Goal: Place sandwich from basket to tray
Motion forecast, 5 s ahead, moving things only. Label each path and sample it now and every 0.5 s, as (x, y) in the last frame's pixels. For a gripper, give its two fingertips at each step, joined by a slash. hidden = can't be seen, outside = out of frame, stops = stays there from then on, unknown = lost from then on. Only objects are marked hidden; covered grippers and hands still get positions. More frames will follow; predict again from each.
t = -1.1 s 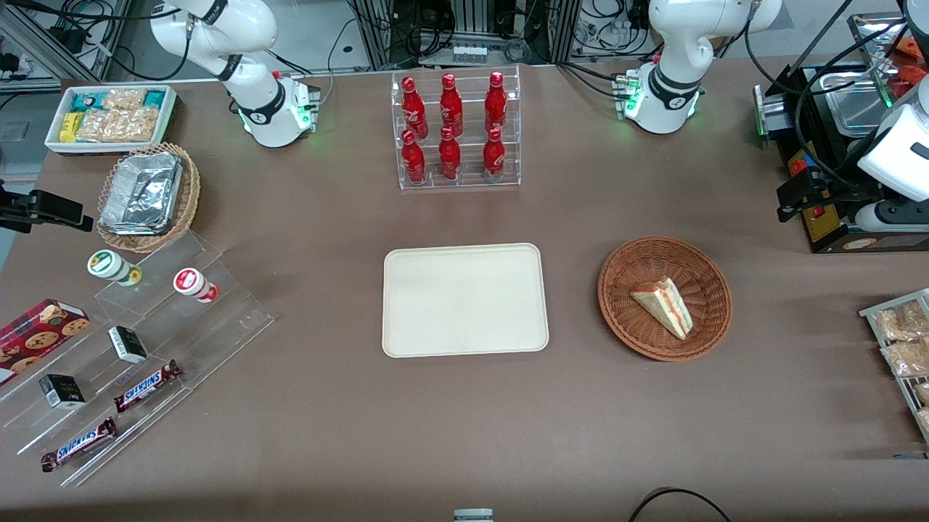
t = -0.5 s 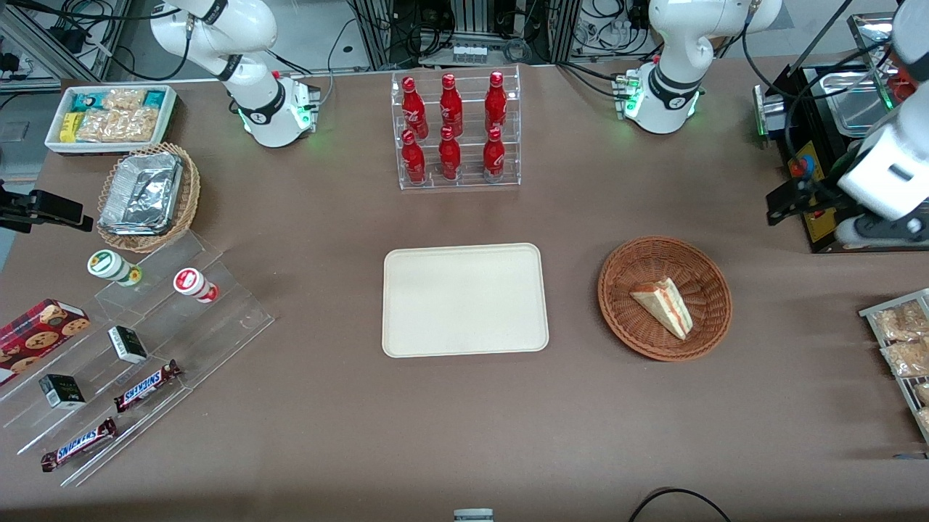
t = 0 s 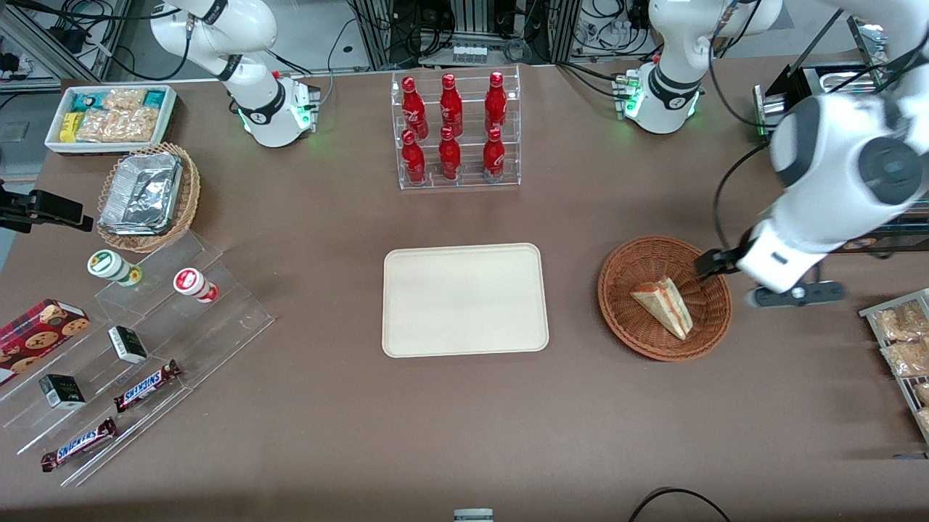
wrapped triangular sandwich: (663, 306) (663, 306) (663, 306) (663, 307) (658, 308) (584, 299) (510, 290) (465, 285) stops
gripper: (702, 276)/(751, 271) (665, 291)/(704, 276) (653, 297)/(684, 276) (647, 304)/(675, 283) (657, 301)/(668, 293) (634, 271)/(641, 267) (502, 261)/(509, 260) (462, 270)/(468, 270) (459, 276)/(465, 277) (450, 277)/(471, 278) (465, 280)/(509, 273)

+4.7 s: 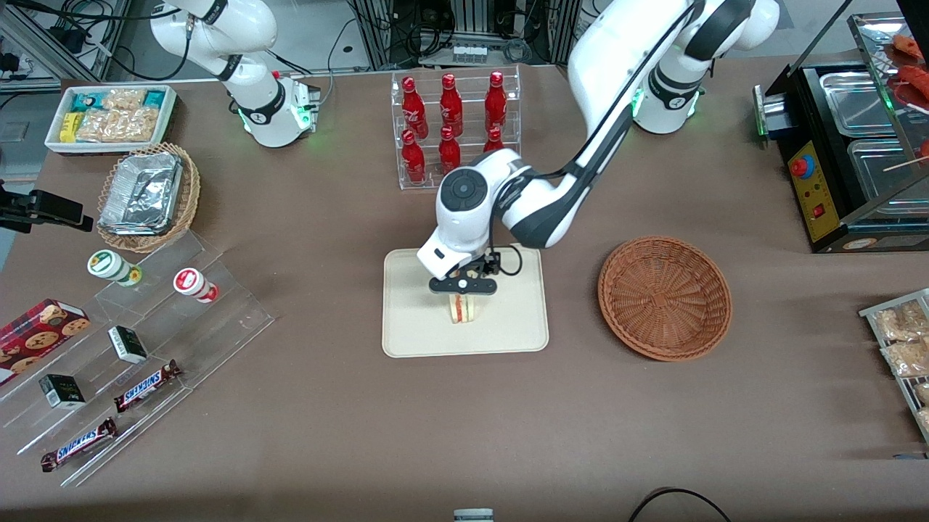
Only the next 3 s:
gripper: (448, 277)/(481, 277) (495, 285)/(540, 273) (600, 260)/(652, 247) (728, 229)/(786, 223) (768, 221)/(828, 219) (752, 220)/(812, 222) (771, 206)/(834, 208)

